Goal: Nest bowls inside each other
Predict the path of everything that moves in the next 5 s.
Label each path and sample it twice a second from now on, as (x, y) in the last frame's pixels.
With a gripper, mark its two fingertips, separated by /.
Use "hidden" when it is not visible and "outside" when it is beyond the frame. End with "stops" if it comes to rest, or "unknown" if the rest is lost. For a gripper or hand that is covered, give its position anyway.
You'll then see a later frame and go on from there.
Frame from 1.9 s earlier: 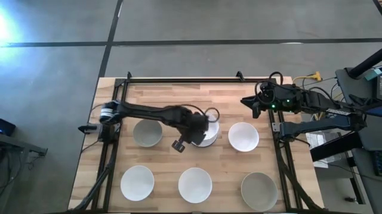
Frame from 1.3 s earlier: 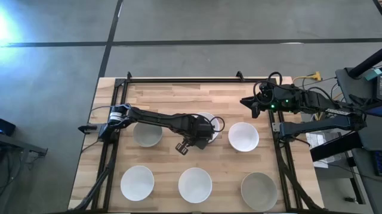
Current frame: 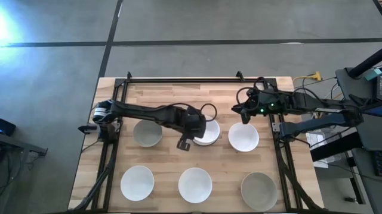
robot's left gripper: (196, 133)/(196, 133) (196, 135)/(196, 135) (195, 134)/(195, 134) (179, 115)/(179, 115) (190, 121)/(190, 121) (197, 124)/(197, 124) (197, 125)/(197, 125) (196, 123)/(196, 123) (180, 113)/(180, 113) (176, 106)/(176, 106) (176, 106)/(176, 106)
robot's right gripper: (232, 109)/(233, 107) (231, 111)/(232, 110) (231, 112)/(232, 110) (235, 121)/(236, 119) (233, 120)/(235, 119) (233, 121)/(235, 120) (233, 121)/(235, 120) (233, 122)/(235, 120) (249, 124)/(252, 123) (255, 127)/(261, 124) (252, 134)/(258, 132)

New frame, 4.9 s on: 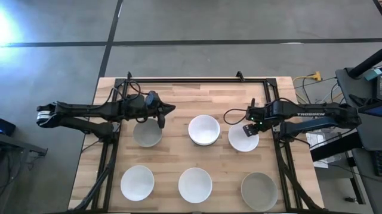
white bowl: (244, 137) (241, 138) (238, 138) (235, 139) (234, 131) (232, 119) (215, 128) (208, 131) (206, 131) (204, 129) (204, 128)
robot's left gripper: (176, 106)/(176, 106) (176, 106)/(176, 106) (176, 106)/(176, 106) (176, 109)/(176, 109) (176, 109)/(176, 109) (176, 109)/(176, 109) (164, 93)/(164, 93) (155, 91)/(155, 91) (162, 94)/(162, 94) stops
robot's right gripper: (251, 133)/(257, 131) (248, 136)/(254, 135) (242, 139)/(247, 137) (242, 138)/(243, 137) (244, 134)/(244, 134) (238, 115)/(238, 115) (219, 119)/(219, 119) (215, 124)/(215, 124) (211, 119)/(211, 119) stops

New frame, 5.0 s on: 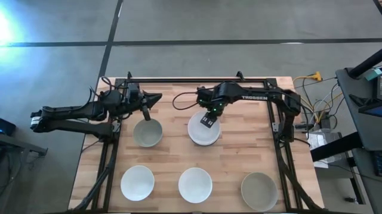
robot's right gripper: (210, 120)/(212, 117) (204, 114)/(206, 111) (210, 117)/(211, 116) (207, 119)/(207, 118) (207, 122)/(209, 121) (207, 123)/(208, 121) (206, 123)/(210, 119) (206, 120)/(210, 115) (209, 117)/(209, 117) stops

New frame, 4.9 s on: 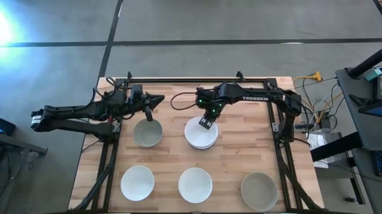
gray bowl: (147, 133) (147, 133) (147, 133) (147, 133) (147, 133) (147, 133) (147, 133) (147, 133) (150, 133) (152, 131) (169, 119)
robot's left gripper: (165, 96)/(165, 96) (165, 96)/(165, 96) (165, 96)/(165, 96) (165, 96)/(165, 96) (159, 108)/(159, 108) (144, 114)/(146, 116) (135, 117)/(142, 121) (138, 125)/(143, 129) (140, 126)/(141, 126) (141, 124)/(141, 124) (159, 113)/(159, 113)
robot's right gripper: (208, 120)/(208, 120) (207, 121)/(207, 121) (207, 123)/(208, 121) (204, 122)/(206, 118) (204, 116)/(206, 113) (208, 105)/(210, 101) (209, 103)/(211, 99) (211, 104)/(213, 100) (212, 104)/(214, 101) (213, 105)/(215, 101) (227, 101)/(229, 98)

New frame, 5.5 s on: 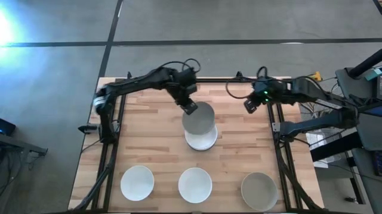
gray bowl: (198, 118) (202, 118) (204, 125) (203, 130) stops
robot's left gripper: (190, 108)/(190, 108) (194, 109)/(194, 109) (197, 116)/(197, 116) (196, 118)/(196, 118) (196, 120)/(196, 120) (196, 119)/(196, 119) (194, 118)/(194, 118) (194, 119)/(194, 119) (194, 117)/(197, 121) (192, 113)/(196, 119) (193, 117)/(194, 118)
robot's right gripper: (247, 97)/(250, 95) (253, 99)/(256, 97) (248, 100)/(251, 98) (246, 100)/(249, 98) (246, 100)/(249, 98) (245, 100)/(248, 98) (245, 100)/(248, 98) (245, 100)/(248, 98) (243, 100)/(246, 98) (238, 103)/(240, 101) (235, 108)/(238, 106)

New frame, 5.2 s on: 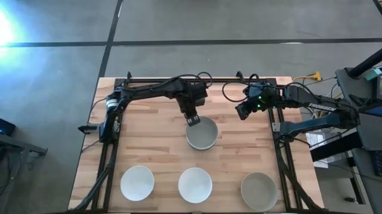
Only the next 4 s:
white bowl: (137, 183) (137, 183) (137, 183) (137, 183) (137, 183) (139, 181) (149, 174) (170, 148) (193, 117)
robot's left gripper: (192, 116)/(192, 117) (163, 131)/(163, 132) (137, 153)/(137, 154) (136, 158)/(137, 163) (141, 160)/(143, 168) (143, 165)/(144, 171) (145, 168)/(145, 168) (173, 137)/(173, 137) (192, 109)/(192, 109)

